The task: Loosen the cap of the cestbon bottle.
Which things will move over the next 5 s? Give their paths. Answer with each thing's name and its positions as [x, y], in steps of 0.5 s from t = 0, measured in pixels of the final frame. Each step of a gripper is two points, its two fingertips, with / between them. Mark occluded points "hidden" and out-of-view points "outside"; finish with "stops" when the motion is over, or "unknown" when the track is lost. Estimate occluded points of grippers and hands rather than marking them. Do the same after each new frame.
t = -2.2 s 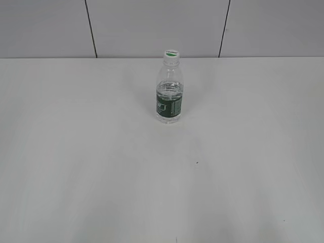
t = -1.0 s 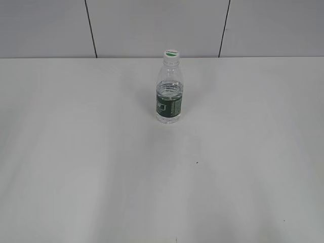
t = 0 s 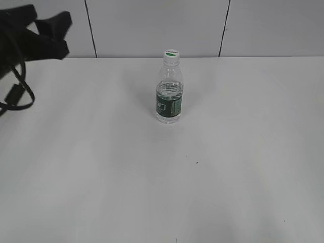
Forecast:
robot's left gripper: [42, 11]/[66, 16] [95, 78]/[111, 85] [111, 85]/[129, 95] [141, 91]/[157, 102] [154, 89]/[171, 100] [160, 87]/[176, 98] [163, 91]/[179, 101] [173, 89]/[189, 100] [174, 89]/[188, 98] [175, 86]/[187, 93] [176, 93]/[186, 101]

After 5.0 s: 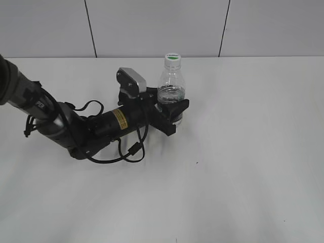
clear water bottle with green label: [171, 94] [172, 104] [173, 109] [171, 113] [170, 114] stops
white bottle cap with green logo: [173, 59] [178, 69] [178, 73] [173, 76] [171, 78] [172, 79] stops
robot's left gripper: [176, 91]/[187, 99] [182, 101]/[188, 114] [179, 110]/[186, 122] [179, 112]/[186, 124] [178, 113]/[185, 125] [179, 115]/[186, 128] stops
robot's right gripper: outside outside outside outside outside outside outside [315, 1]/outside [233, 23]/[264, 21] [173, 59]/[201, 54] [159, 81]/[185, 74]

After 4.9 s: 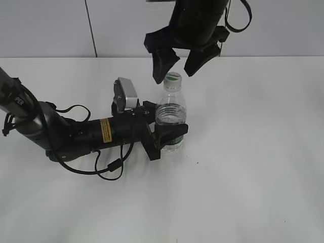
white bottle cap with green logo: [173, 80] [173, 80] [173, 80] [173, 80] [173, 80] [173, 80] [173, 80] [172, 74] [172, 64] [188, 74] [214, 97]
robot's right gripper: [159, 78]/[186, 72] [161, 81]/[183, 75] [163, 81]/[182, 76] [163, 81]/[182, 76] [163, 81]/[182, 76] [164, 81]/[181, 76] [166, 82]/[177, 77] [169, 84]/[173, 74] [171, 78]/[169, 66] [188, 47]/[196, 37] [229, 98]/[241, 93]

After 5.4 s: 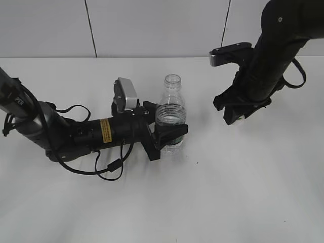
white bottle cap with green logo: [236, 116] [232, 128] [229, 138] stops
robot's left gripper: [180, 116]/[186, 128] [180, 116]/[186, 128] [180, 116]/[186, 128] [178, 123]/[186, 139] [179, 108]/[189, 123] [181, 78]/[192, 92] [178, 36]/[192, 45] [103, 1]/[128, 2] [17, 51]/[47, 49] outside/[15, 78] outside/[5, 71]
robot's right gripper: [229, 121]/[239, 117] [225, 138]/[235, 133] [222, 137]/[236, 130] [224, 141]/[239, 134] [226, 144]/[241, 136] [226, 145]/[242, 137] [227, 128]/[243, 121] [242, 124]/[265, 114] [265, 105]/[292, 93] [308, 96]/outside [316, 94]/outside

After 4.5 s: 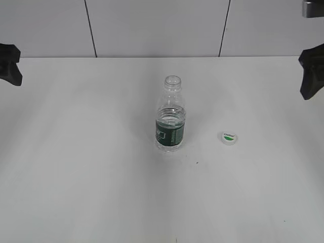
robot's left gripper: outside/[15, 77] outside/[6, 71] outside outside stops
robot's right gripper: [307, 96]/outside [316, 94]/outside outside outside outside outside outside outside outside stops

